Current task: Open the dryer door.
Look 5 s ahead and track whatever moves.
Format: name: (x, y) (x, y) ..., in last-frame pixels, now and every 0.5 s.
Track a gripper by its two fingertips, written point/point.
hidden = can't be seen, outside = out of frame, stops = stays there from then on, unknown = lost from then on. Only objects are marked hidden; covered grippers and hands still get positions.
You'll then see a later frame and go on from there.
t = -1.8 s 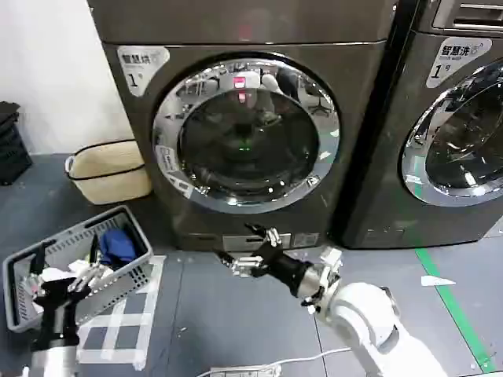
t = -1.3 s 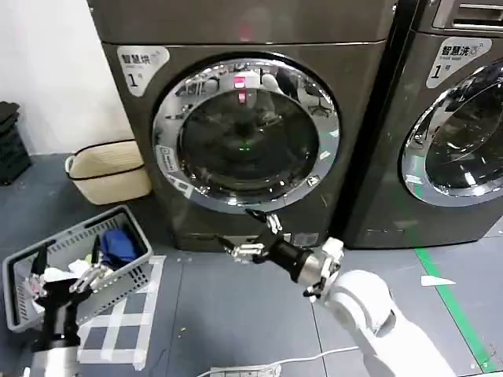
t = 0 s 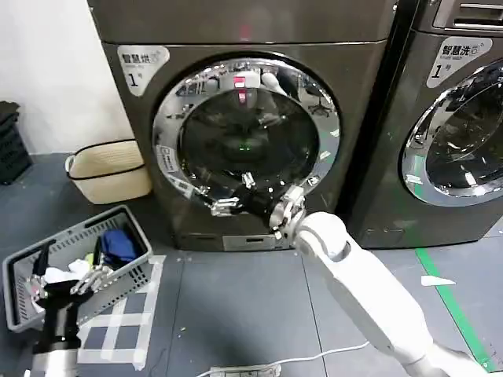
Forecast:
round chrome-rimmed glass dryer door: (246, 135) (246, 135) (246, 135) (246, 135) (246, 135) (246, 135) (246, 135) (246, 135) (243, 139) (242, 148) (241, 160)
left gripper: (47, 243)/(100, 236) (48, 243)/(100, 237) (48, 243)/(101, 237) (48, 244)/(101, 237) (48, 244)/(101, 237) (48, 245)/(102, 238) (48, 245)/(102, 238) (47, 244)/(103, 238) (49, 243)/(103, 236) (51, 245)/(105, 240) (60, 232)/(110, 234)
right gripper: (193, 192)/(223, 170) (186, 188)/(215, 167) (179, 185)/(207, 163) (174, 181)/(202, 160) (169, 177)/(197, 157) (161, 176)/(189, 154) (158, 173)/(185, 151) (154, 170)/(181, 148) (145, 184)/(172, 159) (144, 205)/(169, 177) (153, 237)/(174, 196)

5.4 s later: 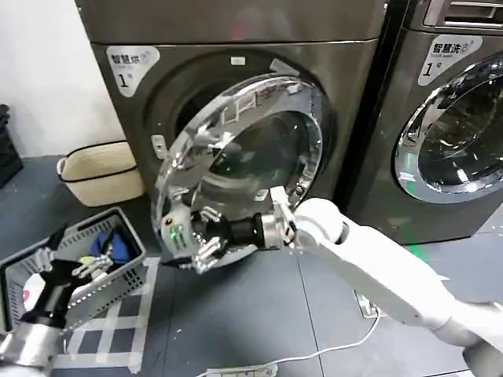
round chrome-rimmed glass dryer door: (240, 170) (248, 183) (266, 193) (281, 200) (308, 207) (344, 216) (374, 221) (396, 221) (412, 217) (421, 208) (424, 195)
left gripper: (68, 222)/(114, 229) (112, 204)/(153, 220) (161, 201)/(188, 234) (207, 212)/(224, 255) (244, 219)/(258, 266) (275, 221)/(290, 268) (308, 221)/(323, 268) (343, 219)/(358, 268) (370, 212)/(384, 261) (383, 198)/(398, 244) (376, 174)/(398, 211)
right gripper: (160, 263)/(178, 210) (187, 298)/(196, 229) (227, 320)/(222, 242) (270, 314)/(260, 251) (340, 301)/(338, 253) (428, 298)/(441, 254) (481, 296)/(501, 255) outside outside outside outside

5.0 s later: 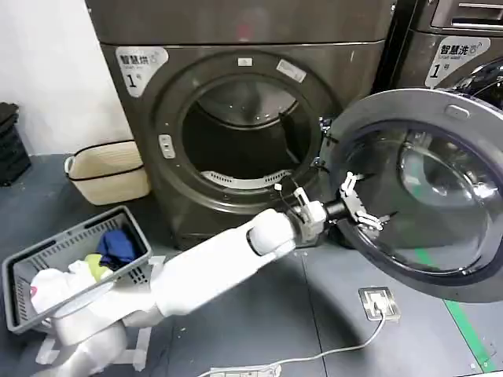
left gripper: (376, 174)/(398, 211) (352, 180)/(376, 217) (328, 187)/(354, 223) (260, 196)/(293, 234) (138, 211)/(175, 224) (85, 221)/(117, 215) (66, 226)/(96, 211) (53, 231)/(80, 209) (41, 236)/(66, 207) (37, 242)/(62, 212) (34, 247)/(59, 216)

